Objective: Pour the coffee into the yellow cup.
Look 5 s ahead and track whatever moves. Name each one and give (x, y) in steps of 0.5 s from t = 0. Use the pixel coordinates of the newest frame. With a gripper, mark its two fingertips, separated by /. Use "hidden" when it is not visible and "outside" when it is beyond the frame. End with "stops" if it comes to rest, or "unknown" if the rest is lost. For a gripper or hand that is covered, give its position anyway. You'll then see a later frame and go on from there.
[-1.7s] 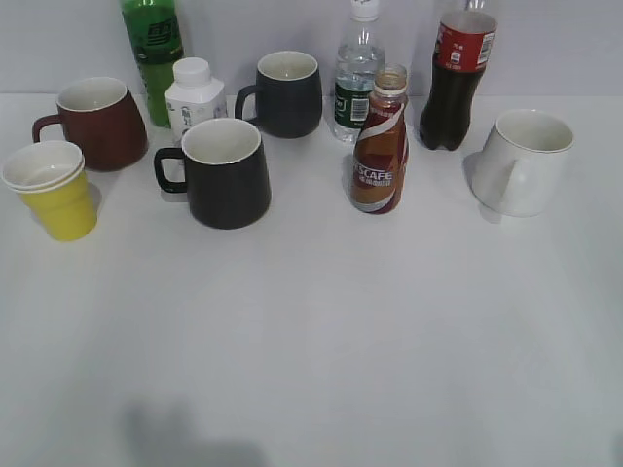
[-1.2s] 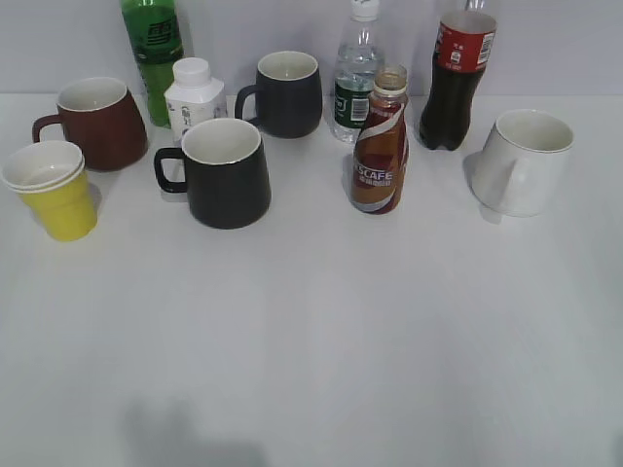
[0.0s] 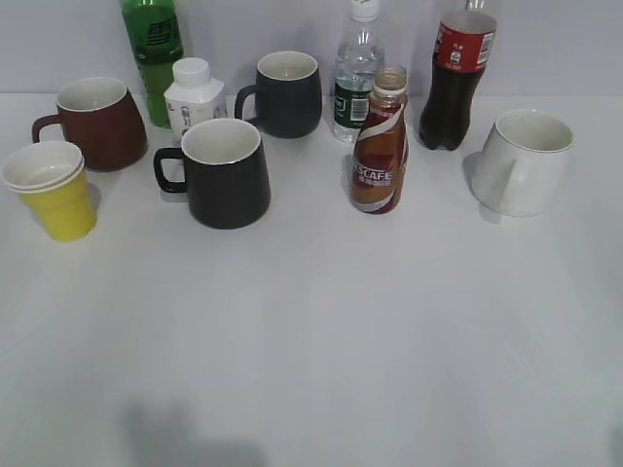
yellow paper cup: (55, 190) (55, 190) (55, 190) (55, 189) (57, 186) (63, 181) (70, 195) (108, 233) (175, 249) (242, 248) (294, 246)
brown Nescafe coffee bottle: (381, 144) (381, 144) (381, 144) (381, 144) (381, 144) (381, 144) (381, 144) (380, 143) (370, 127) (357, 106) (354, 111)
robot's left gripper: outside outside outside (10, 217)/(68, 223) (37, 199)/(92, 203) (63, 181)/(108, 184) (75, 195)/(109, 200) (117, 232)/(147, 245) (191, 273)/(212, 297) (268, 238)/(288, 267) (310, 245)/(329, 277)
robot's right gripper: outside outside outside (510, 165)/(564, 160) (487, 150)/(539, 144) (412, 154)/(463, 140) (372, 178)/(418, 162) (341, 152)/(382, 135) (339, 155)/(372, 142) (317, 127)/(346, 92) (327, 139)/(341, 87)

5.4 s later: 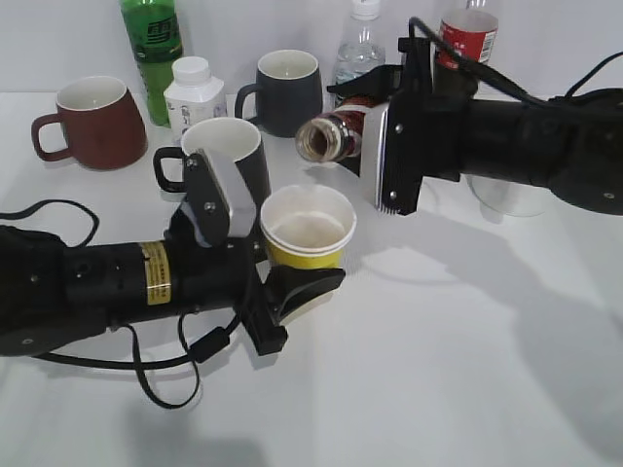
yellow paper cup: (308, 244) (312, 249) (317, 254) (315, 260) (314, 262) (315, 261) (315, 258) (312, 252) (309, 246) (230, 204) (136, 156)
brown Nescafe coffee bottle: (355, 125) (356, 131) (356, 138) (356, 141) (356, 141) (356, 142) (355, 141) (356, 134) (356, 127) (364, 119) (373, 110)
robot's left gripper: (317, 243)/(337, 275) (323, 241)/(342, 274) (328, 252)/(345, 287) (326, 261)/(342, 296) (327, 260)/(343, 295) (328, 258)/(345, 293) (327, 260)/(343, 295) (326, 260)/(342, 295) (324, 248)/(342, 281) (287, 221)/(309, 247) (169, 156)/(198, 176)
robot's right gripper: (334, 146)/(335, 93) (340, 149)/(335, 98) (341, 148)/(334, 99) (342, 148)/(334, 99) (342, 147)/(333, 99) (343, 147)/(332, 99) (343, 145)/(332, 98) (344, 143)/(331, 98) (338, 147)/(336, 95) (325, 143)/(346, 97) (330, 126)/(363, 102)

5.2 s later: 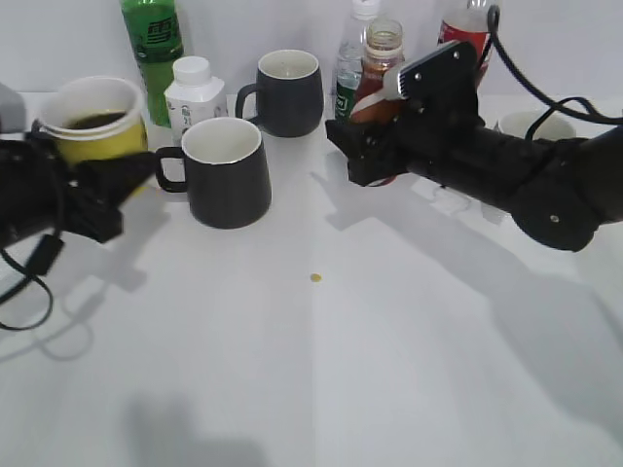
yellow paper cup: (98, 136) (51, 144) (57, 162) (84, 178) (97, 182) stops
brown Nescafe coffee bottle: (377, 107) (375, 97) (370, 107) (367, 112) (367, 112) (361, 126) (357, 137) stops
robot's left gripper: (120, 145)/(151, 160) (51, 146)/(84, 156) (68, 170)/(98, 178) (100, 185)/(128, 193) (113, 185)/(141, 196) (110, 192)/(150, 207) (101, 201)/(143, 217) (67, 216)/(114, 228) (41, 241)/(89, 245) outside/(14, 240) outside
robot's right gripper: (334, 127)/(368, 107) (333, 124)/(367, 105) (327, 124)/(360, 105) (327, 130)/(360, 111) (327, 130)/(360, 111) (326, 134)/(358, 115) (315, 153)/(350, 131) (323, 160)/(361, 138) (346, 197)/(385, 179) (379, 222)/(422, 204) (433, 158)/(488, 141)

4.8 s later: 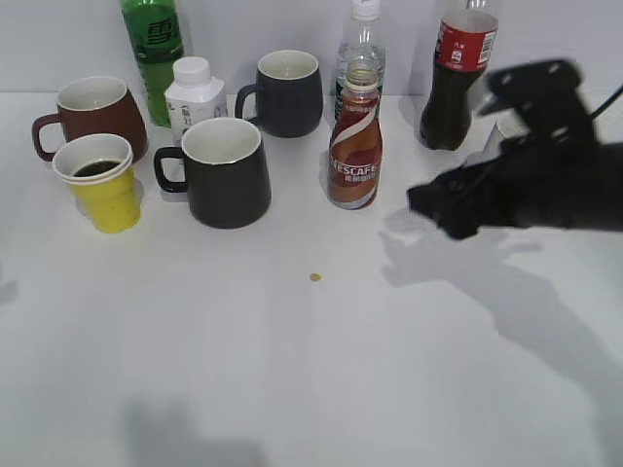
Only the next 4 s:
robot's right gripper: (415, 197)/(465, 179) (539, 96)/(610, 83) outside outside stops

